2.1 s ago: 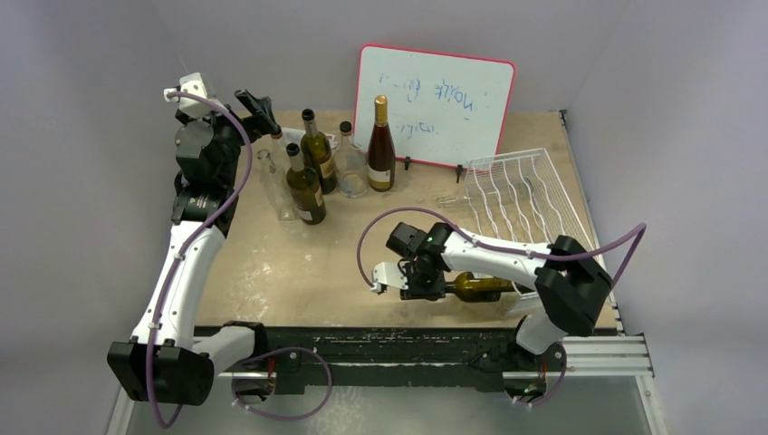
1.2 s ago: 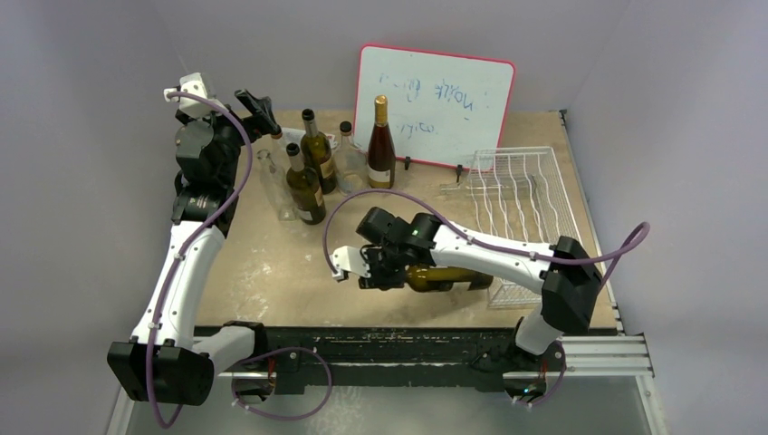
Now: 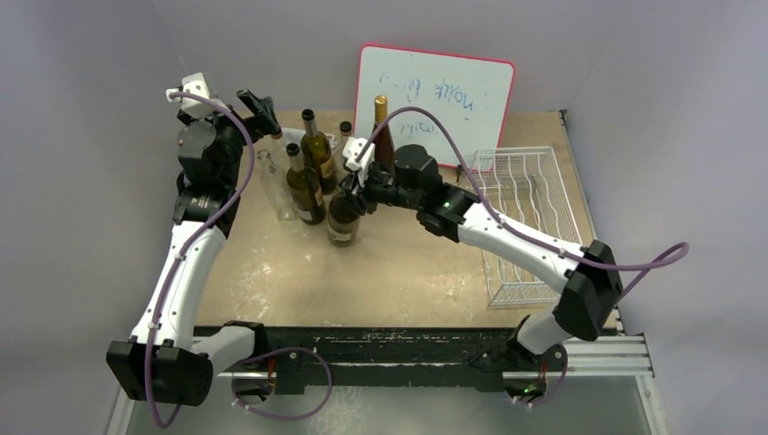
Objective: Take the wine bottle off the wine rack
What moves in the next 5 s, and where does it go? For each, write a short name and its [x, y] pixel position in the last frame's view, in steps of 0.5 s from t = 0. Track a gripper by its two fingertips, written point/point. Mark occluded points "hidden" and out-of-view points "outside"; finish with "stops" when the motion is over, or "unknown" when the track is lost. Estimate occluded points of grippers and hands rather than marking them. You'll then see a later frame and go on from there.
dark green wine bottle: [344, 215] [341, 201] [343, 194] stops
robot's right gripper: [332, 197]/[336, 186] [322, 173]/[328, 163] [320, 158]/[327, 149] [316, 154]/[323, 145] [315, 156]/[322, 148] [311, 155]/[330, 133] [383, 184]/[407, 153] [427, 224]/[445, 191] [440, 204]/[450, 175] [451, 205]/[454, 179] [455, 190]/[458, 167]

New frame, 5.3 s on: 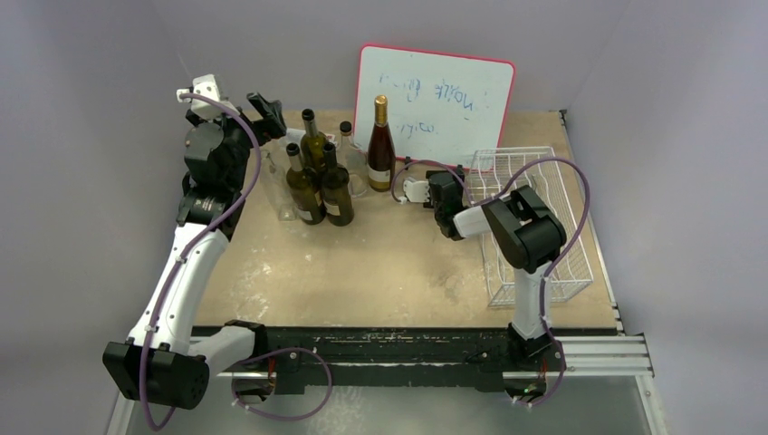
clear glass bottle: [493, 189] [490, 189] [479, 190] [455, 195] [437, 199] [423, 202] [397, 195] [373, 195] stops
robot's right gripper: [455, 186]/[457, 168] [455, 182]/[456, 172] [444, 182]/[445, 173] [422, 188]/[424, 179] [406, 197]/[408, 188] [389, 191]/[396, 181] [373, 167]/[382, 159] [351, 166]/[358, 158] [350, 166]/[358, 158] [344, 168]/[364, 147] [365, 142]/[399, 117]

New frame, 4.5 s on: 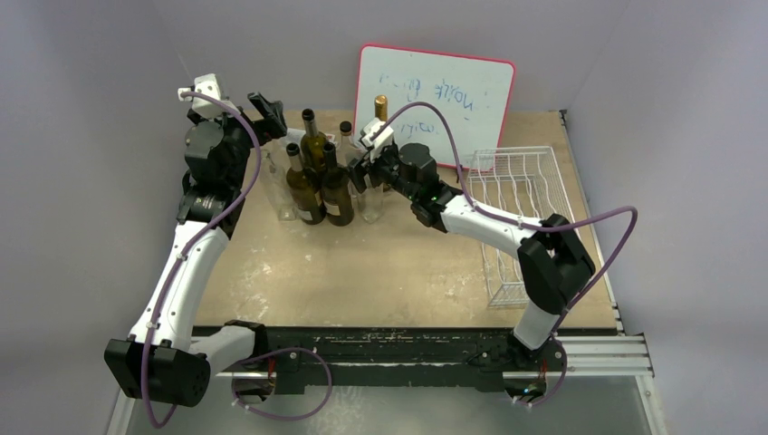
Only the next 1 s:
robot's left gripper: [239, 111]/[279, 102] [236, 111]/[276, 101] [208, 85]/[252, 71]
robot's right gripper: [343, 168]/[364, 147] [369, 139]/[404, 114] [480, 118]/[530, 114]

